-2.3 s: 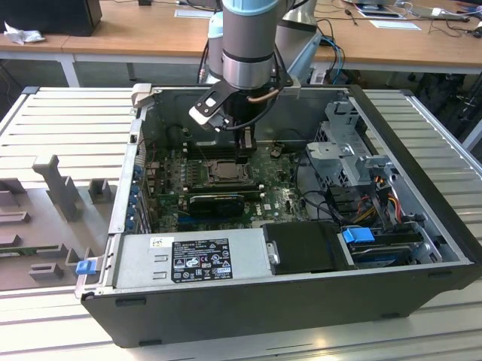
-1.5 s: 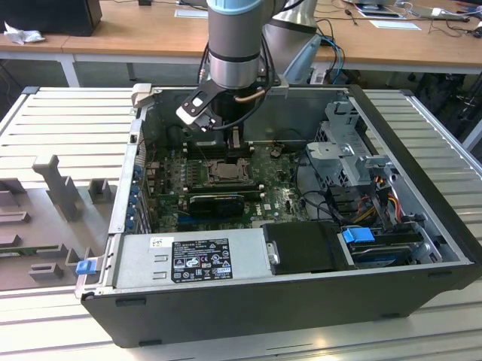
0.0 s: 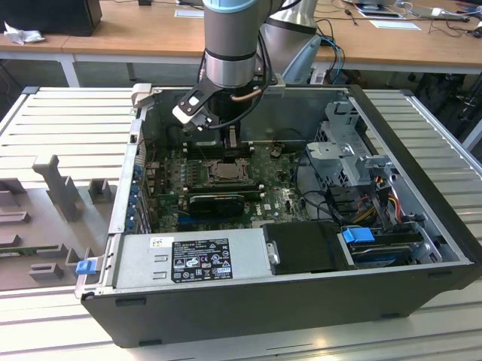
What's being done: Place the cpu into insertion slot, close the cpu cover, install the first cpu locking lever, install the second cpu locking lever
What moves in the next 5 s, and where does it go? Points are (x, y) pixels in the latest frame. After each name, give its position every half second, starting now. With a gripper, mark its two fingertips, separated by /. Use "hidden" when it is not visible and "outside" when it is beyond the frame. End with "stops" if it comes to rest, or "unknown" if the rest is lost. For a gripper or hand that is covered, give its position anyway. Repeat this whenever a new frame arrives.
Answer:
gripper: (229, 163)/(228, 162) (229, 162)/(228, 162) (229, 161)/(229, 161) (229, 160)/(229, 159) (229, 158)/(229, 158) (229, 153)/(229, 153) stops

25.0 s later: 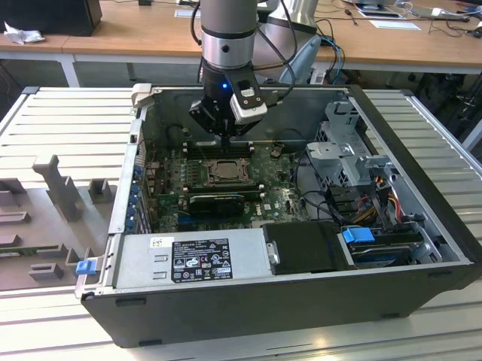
gripper: (226, 150)/(225, 150) (225, 150)/(225, 150) (218, 150)/(217, 150) (201, 151)/(201, 151) (193, 151)/(192, 151) (189, 150)/(189, 150) (187, 148)/(187, 148) (187, 145)/(187, 145) (189, 143)/(189, 143) (193, 143)/(192, 143) (194, 143)/(194, 143)

